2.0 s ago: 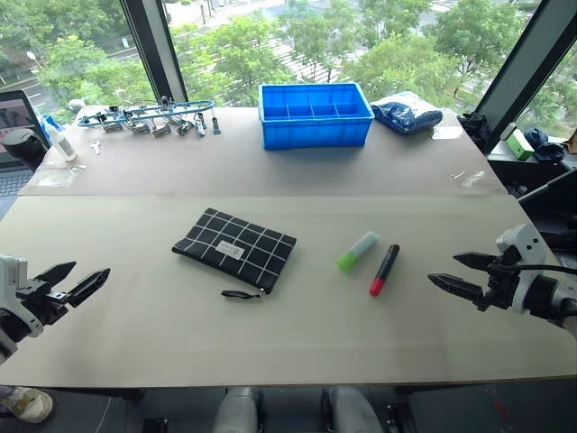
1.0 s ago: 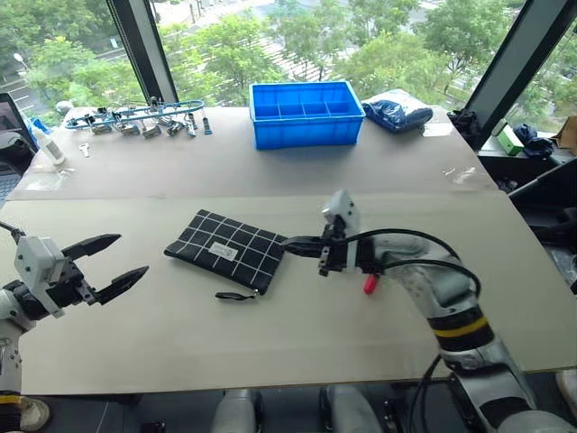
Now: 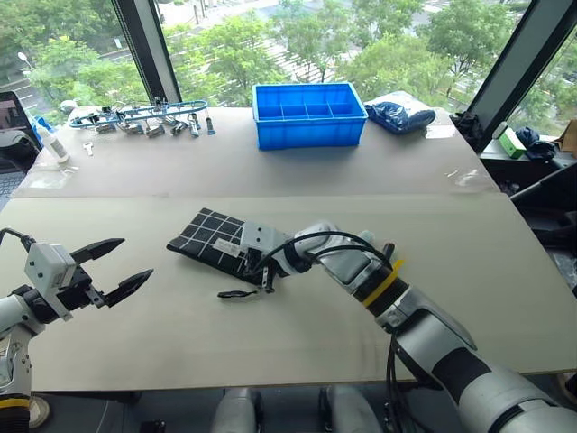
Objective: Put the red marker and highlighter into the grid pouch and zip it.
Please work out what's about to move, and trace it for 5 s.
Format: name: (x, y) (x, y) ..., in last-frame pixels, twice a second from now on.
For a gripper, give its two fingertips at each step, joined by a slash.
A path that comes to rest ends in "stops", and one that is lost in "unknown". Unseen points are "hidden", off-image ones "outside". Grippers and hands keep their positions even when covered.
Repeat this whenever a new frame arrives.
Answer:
black grid pouch: (232, 250) (234, 242) stops
left gripper: (125, 239)/(154, 269) (125, 230)/(155, 259) (131, 225)/(160, 253) (135, 226)/(163, 253) (135, 225)/(163, 253) (137, 224)/(164, 253) (146, 228)/(171, 259) (166, 239)/(185, 275) (185, 250)/(199, 290) (197, 243)/(208, 281) (206, 244)/(215, 276)
right gripper: (245, 270)/(243, 274) (293, 249)/(290, 253) (276, 240)/(273, 245) (263, 271)/(259, 275) (270, 263)/(268, 267) (282, 237)/(280, 242) (278, 228)/(275, 232) (276, 229)/(273, 234) (274, 231)/(271, 235) (277, 230)/(274, 235) (279, 229)/(276, 234)

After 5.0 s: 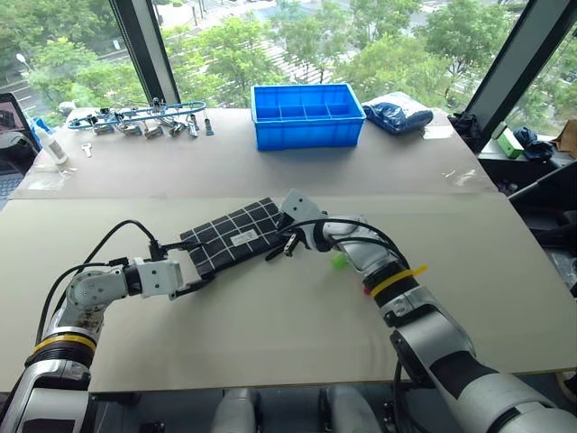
black grid pouch: (236, 238) (238, 235) (240, 230) (238, 223) (249, 221) (251, 220) (253, 220) (253, 220) (255, 220) (260, 224) (260, 234)
left gripper: (206, 244)/(215, 276) (222, 257)/(225, 265) (223, 254)/(225, 259) (219, 245)/(221, 249) (226, 240)/(229, 244) (230, 238)/(232, 242) (232, 237)/(235, 241) (233, 236)/(235, 240) (233, 236)/(236, 240) (235, 239)/(238, 243) (235, 252)/(237, 256)
right gripper: (279, 229)/(276, 234) (280, 228)/(278, 233) (283, 226)/(280, 230) (326, 189)/(306, 197) (315, 228)/(292, 237) (295, 223)/(284, 229) (273, 225)/(270, 229) (234, 241)/(230, 244) (225, 234)/(221, 242) (316, 227)/(310, 248) (364, 237)/(362, 262)

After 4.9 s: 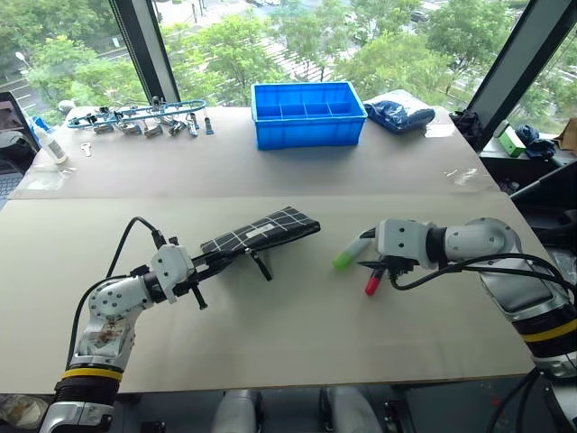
red-capped black marker: (380, 269) (380, 269) (380, 269) (380, 269) (381, 270) (353, 254) (330, 210) (315, 220) (304, 220) hidden hidden
right gripper: (360, 236)/(356, 262) (381, 238)/(385, 262) (386, 241)/(396, 264) (371, 251)/(387, 270) (376, 262)/(386, 272) (352, 248)/(354, 260) (329, 207)/(330, 217) (314, 215)/(316, 226) (300, 215)/(302, 226) (281, 221)/(284, 231) (303, 229)/(307, 244)

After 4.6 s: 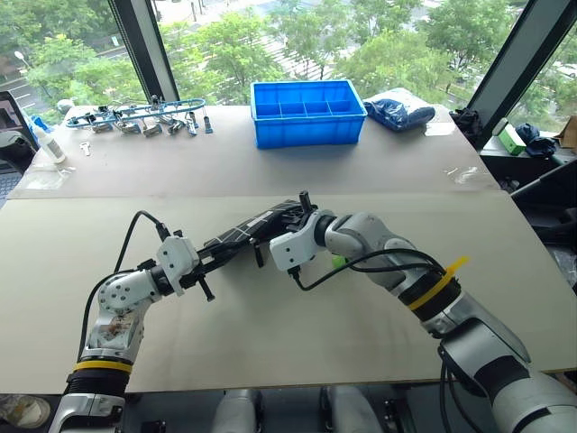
green highlighter: (352, 250) (352, 250) (352, 250) (352, 250) (351, 248) (346, 237) (330, 236) (318, 235) (307, 233) (295, 226) (286, 222)
right gripper: (277, 223)/(280, 233) (309, 231)/(313, 246) (341, 239)/(346, 260) (352, 241)/(360, 263) (343, 241)/(354, 259) (338, 230)/(345, 248) (325, 228)/(326, 245) (313, 227)/(316, 244) (302, 225)/(307, 241) (288, 218)/(292, 234) (280, 214)/(284, 231)

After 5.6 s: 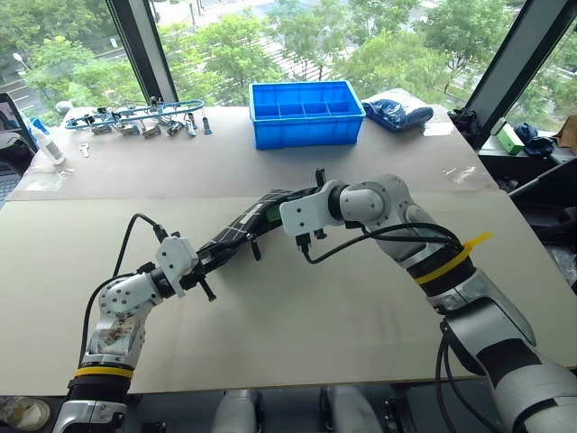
black grid pouch: (255, 222) (250, 216) (253, 226) (262, 232) (266, 212) (273, 231) (273, 231) (273, 231) (276, 231) (285, 233) (283, 234)
left gripper: (237, 243)/(239, 246) (240, 240)/(242, 244) (243, 240)/(244, 244) (243, 239)/(244, 243) (244, 237)/(246, 241) (246, 237)/(248, 241) (246, 237)/(248, 241) (246, 237)/(248, 241) (247, 239)/(248, 242) (248, 240)/(250, 244) (249, 245)/(251, 249)
right gripper: (281, 201)/(286, 217) (273, 197)/(275, 213) (268, 216)/(272, 231) (260, 223)/(268, 238) (273, 185)/(281, 223) (297, 237)/(294, 272) (270, 247)/(255, 269) (259, 242)/(246, 259) (273, 243)/(269, 248) (344, 234)/(339, 239) (368, 232)/(360, 246)

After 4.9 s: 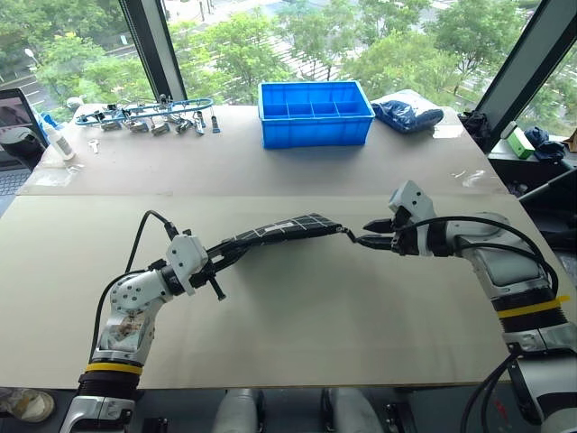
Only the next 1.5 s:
black grid pouch: (282, 232) (284, 244) (269, 263) (267, 264)
left gripper: (248, 242)/(250, 245) (254, 260)/(255, 263) (234, 268)/(238, 289) (157, 257)/(178, 267)
right gripper: (362, 227)/(354, 240) (390, 251)/(380, 269) (379, 259)/(369, 280) (396, 230)/(384, 247)

